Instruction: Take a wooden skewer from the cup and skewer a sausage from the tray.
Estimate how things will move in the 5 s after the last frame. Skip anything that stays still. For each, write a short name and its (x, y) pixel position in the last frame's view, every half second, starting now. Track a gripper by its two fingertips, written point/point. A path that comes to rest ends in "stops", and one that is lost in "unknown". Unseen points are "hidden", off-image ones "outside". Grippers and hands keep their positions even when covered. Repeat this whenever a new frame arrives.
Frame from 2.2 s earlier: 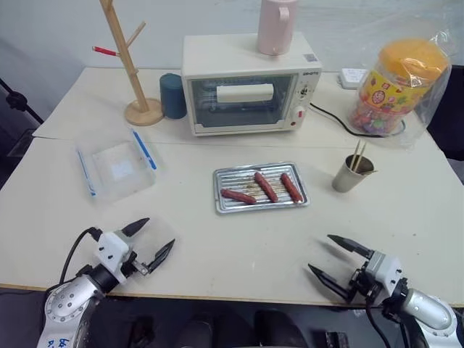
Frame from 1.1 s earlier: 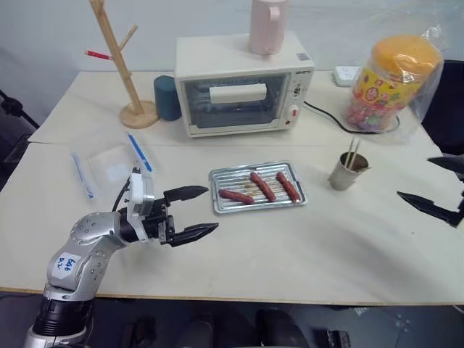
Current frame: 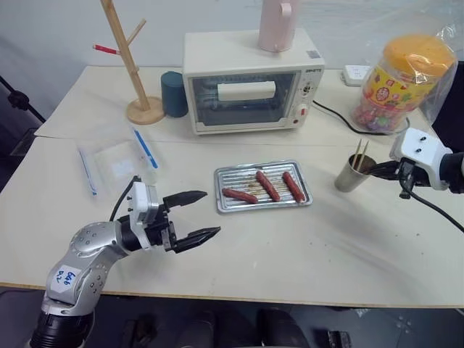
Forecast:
wooden skewer: (360, 176) (331, 176) (294, 177) (271, 183) (257, 193) (220, 201) (168, 209) (163, 203) (169, 201) stops
red sausage: (294, 187) (294, 187) (295, 186) (295, 186) (295, 186) (294, 186) (292, 186) (291, 186) (291, 185) (287, 183) (283, 181)
left gripper: (207, 194)/(221, 228) (216, 190)/(227, 224) (225, 186)/(233, 220) (232, 191)/(238, 213) (239, 196)/(242, 205) (212, 203)/(214, 207) (165, 211)/(167, 214) (162, 204)/(164, 207) (168, 202)/(170, 205) stops
right gripper: (365, 170)/(366, 173) (347, 168)/(348, 172) (321, 167)/(322, 171) (291, 174)/(291, 179) (272, 184)/(272, 188) (293, 191)/(287, 209) (327, 189)/(312, 218) (309, 174)/(292, 198) (296, 178)/(280, 195) (291, 179)/(277, 191) (290, 179)/(278, 189)

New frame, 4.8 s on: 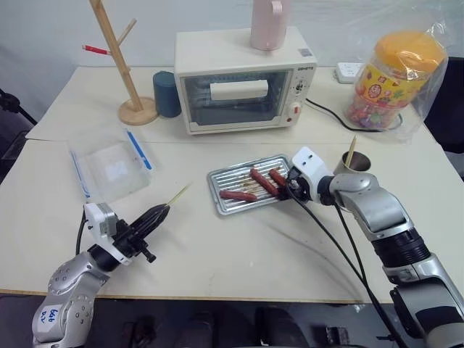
red sausage: (283, 182) (283, 181) (289, 181) (286, 181) (283, 181) (281, 183) (281, 183) (281, 178) (280, 173) (280, 172) (277, 175)
right gripper: (290, 179)/(278, 190) (290, 178)/(278, 188) (292, 175)/(282, 180) (288, 175)/(276, 183) (283, 175)/(271, 186) (283, 179)/(270, 194) (285, 180)/(272, 195) (287, 174)/(275, 188) (288, 162)/(277, 175) (283, 162)/(272, 175) (279, 170)/(266, 182)

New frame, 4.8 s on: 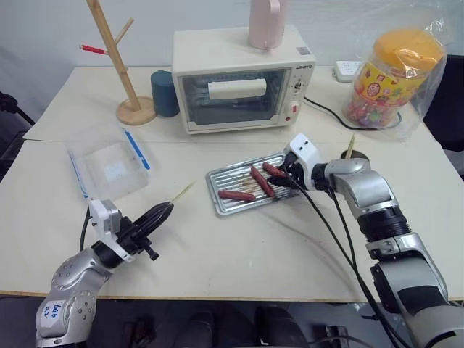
wooden skewer: (172, 202) (172, 203) (172, 203) (172, 203) (172, 204) (182, 207) (197, 210) (203, 209) (207, 208) stops
red sausage: (278, 173) (275, 178) (272, 182) (268, 184) (269, 171) (266, 169) (263, 183) (265, 192) stops
red sausage: (262, 182) (258, 184) (256, 185) stops
left gripper: (172, 202)/(174, 205) (171, 203)/(173, 206) (171, 203)/(173, 206) (171, 203)/(173, 206) (172, 203)/(174, 207) (181, 206)/(183, 210) (196, 209)/(198, 214) (202, 207)/(204, 212) (205, 206)/(207, 211) stops
right gripper: (279, 167)/(267, 179) (278, 173)/(266, 186) (276, 178)/(266, 189) (273, 179)/(265, 187) (274, 166)/(269, 176) (272, 164)/(270, 174) (268, 177)/(269, 187) (268, 187)/(270, 197) stops

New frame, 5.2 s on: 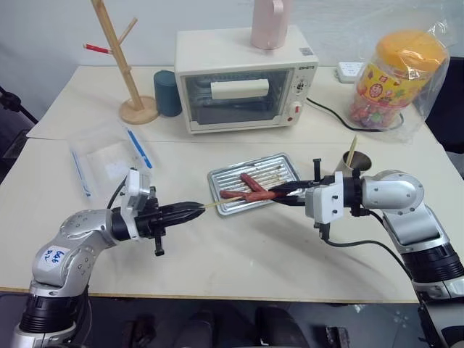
wooden skewer: (205, 207) (209, 209) (208, 208) (207, 210) (207, 211) (209, 210) (215, 208) (219, 206) (219, 204) (193, 190) (118, 157)
red sausage: (266, 195) (266, 195) (264, 196) (263, 197) (262, 197) (262, 198) (259, 198) (254, 198) (250, 194) (220, 174) (134, 133)
left gripper: (204, 205)/(205, 210) (208, 207)/(210, 212) (207, 206)/(208, 210) (207, 209)/(208, 213) (207, 210)/(208, 214) (208, 208)/(210, 213) (215, 207)/(216, 212) (218, 205)/(220, 210) (218, 202)/(220, 207) (191, 189)/(193, 193) (118, 157)/(121, 159)
right gripper: (268, 190)/(270, 199) (268, 190)/(270, 199) (266, 191)/(268, 201) (264, 191)/(267, 201) (264, 191)/(267, 202) (264, 193)/(266, 202) (260, 193)/(263, 203) (256, 192)/(259, 203) (255, 185)/(257, 202) (271, 164)/(268, 209) (299, 167)/(283, 209)

